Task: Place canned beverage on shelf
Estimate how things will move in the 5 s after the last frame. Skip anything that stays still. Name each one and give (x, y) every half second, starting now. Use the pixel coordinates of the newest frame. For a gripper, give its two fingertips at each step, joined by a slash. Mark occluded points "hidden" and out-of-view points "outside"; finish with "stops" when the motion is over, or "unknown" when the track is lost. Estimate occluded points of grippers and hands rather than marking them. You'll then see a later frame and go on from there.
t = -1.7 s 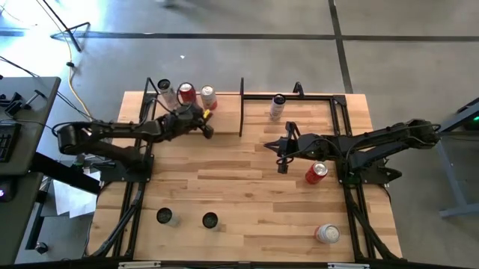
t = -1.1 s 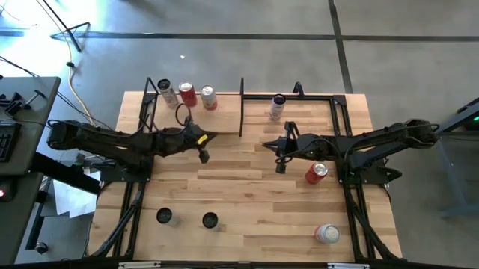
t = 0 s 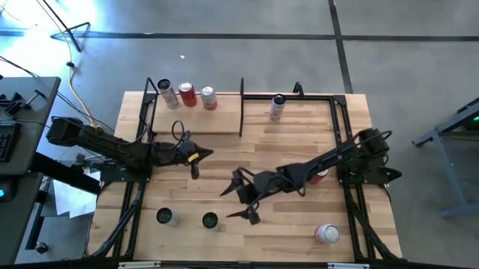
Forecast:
slim silver can with black lid: (212, 222) (212, 222) (212, 222) (212, 222) (212, 222) (214, 213) (218, 189) (222, 166) (226, 120) (226, 89) (225, 89)
robot's right gripper: (226, 216)/(220, 197) (225, 219)/(216, 201) (216, 230)/(206, 213) (214, 230)/(204, 213) (214, 233)/(203, 217) (211, 230)/(203, 217) (208, 225)/(202, 212) (211, 191)/(209, 176) (223, 106)/(227, 93) (219, 84)/(223, 74) (220, 82)/(224, 73)

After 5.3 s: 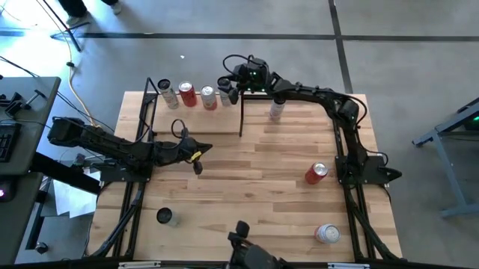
slim white can with black lid: (277, 108) (277, 108) (277, 108) (277, 108) (277, 108) (277, 108) (277, 108) (277, 108) (277, 108) (275, 108) (268, 123)
robot's right gripper: (219, 86)/(223, 78) (220, 87)/(224, 79) (220, 87)/(226, 77) (219, 86)/(225, 76) (226, 89)/(230, 80) (240, 113)/(240, 113) (278, 114)/(279, 113) (278, 108)/(287, 99) (273, 105)/(282, 95) (272, 106)/(278, 99) (265, 121)/(270, 114)

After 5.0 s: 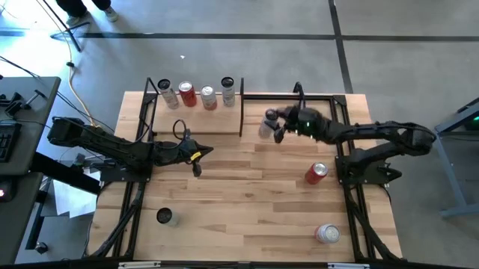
slim white can with black lid: (268, 123) (251, 146) (232, 136) (213, 126) (194, 116) (192, 112) stops
robot's left gripper: (214, 149)/(214, 149) (214, 147)/(214, 147) (208, 153)/(208, 153) (196, 148)/(196, 148) (195, 151)/(195, 151) (195, 151)/(195, 151) (195, 151)/(195, 151) (195, 151)/(195, 151) (195, 148)/(195, 148) (198, 146)/(198, 146) (199, 130)/(199, 130)
robot's right gripper: (265, 121)/(270, 114) (247, 145)/(254, 136) (216, 138)/(223, 129) (202, 121)/(209, 111) (188, 114)/(195, 105) (186, 111)/(192, 102) (185, 112)/(192, 102) (184, 110)/(192, 98) (187, 103)/(192, 93) (192, 107)/(192, 106) (232, 116)/(232, 116)

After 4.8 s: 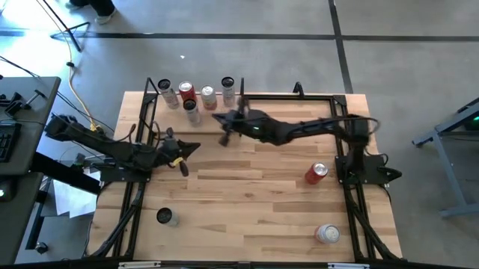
slim white can with black lid: (192, 112) (192, 112) (192, 112) (192, 112) (192, 112) (189, 111) (187, 109) (183, 107) (179, 106) stops
robot's left gripper: (200, 144)/(200, 144) (208, 122)/(208, 122) (218, 116)/(218, 116) (212, 111)/(212, 111) (206, 112)/(206, 112) (200, 112)/(200, 112) (205, 107)/(205, 107) (196, 107)/(196, 107) (199, 105)/(199, 105) (192, 101)/(192, 101) (198, 104)/(198, 104)
robot's right gripper: (213, 113)/(213, 113) (254, 113)/(254, 113) (259, 114)/(259, 114) (259, 115)/(259, 115) stops

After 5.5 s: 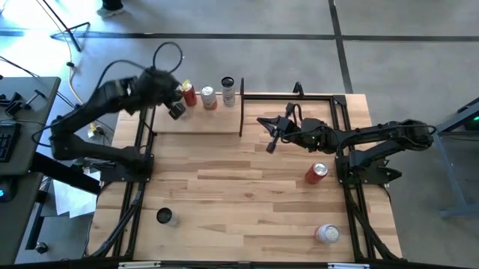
slim white can with black lid: (179, 105) (179, 105) (179, 105) (179, 105) (178, 105) (175, 106) (169, 106) (166, 106) stops
robot's left gripper: (176, 89)/(178, 90) (171, 91)/(180, 99) (168, 91)/(179, 98) (170, 92)/(182, 98) (171, 93)/(182, 99) (171, 93)/(182, 99) (166, 96)/(176, 101) (160, 94)/(171, 99) (158, 94)/(169, 98) (159, 97)/(170, 102) (155, 96)/(167, 101)

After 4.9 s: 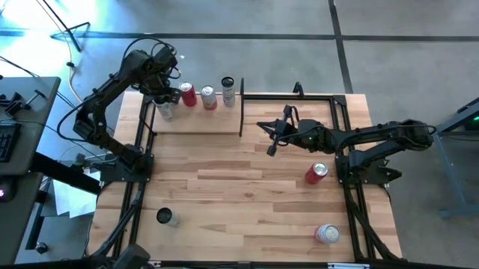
red soda can: (316, 173) (316, 173) (316, 173) (316, 173) (316, 173) (316, 173) (316, 173) (316, 173) (314, 174) (302, 178) (270, 177)
robot's left gripper: (155, 96)/(167, 100) (155, 95)/(168, 100) (153, 90)/(166, 95) (173, 93)/(179, 99) (202, 130)/(202, 131) (205, 139)/(205, 139) (207, 141)/(207, 141) (207, 141)/(207, 141) (207, 142)/(207, 142) (204, 139)/(204, 139) (194, 139)/(194, 139)
robot's right gripper: (257, 123)/(257, 123) (257, 123)/(257, 123) (257, 123)/(257, 123) (258, 126)/(258, 126) (281, 145)/(281, 145) (315, 166)/(318, 154) (318, 175)/(320, 159) (317, 178)/(317, 163) (317, 179)/(318, 164) (309, 180)/(311, 167) (275, 179)/(277, 165)

